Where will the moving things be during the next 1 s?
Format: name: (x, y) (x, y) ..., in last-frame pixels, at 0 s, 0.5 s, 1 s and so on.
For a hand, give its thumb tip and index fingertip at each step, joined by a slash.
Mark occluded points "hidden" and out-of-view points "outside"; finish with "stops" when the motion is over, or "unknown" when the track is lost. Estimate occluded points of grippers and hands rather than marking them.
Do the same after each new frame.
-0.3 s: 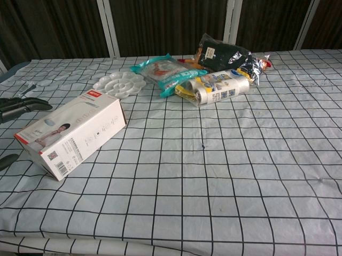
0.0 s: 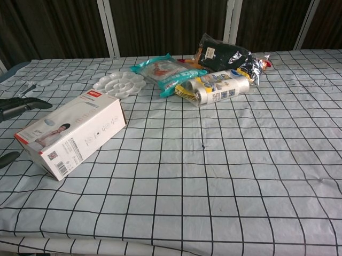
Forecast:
black robot hand: (19, 154)/(51, 106) (19, 130)/(56, 110) (25, 137)/(61, 122)

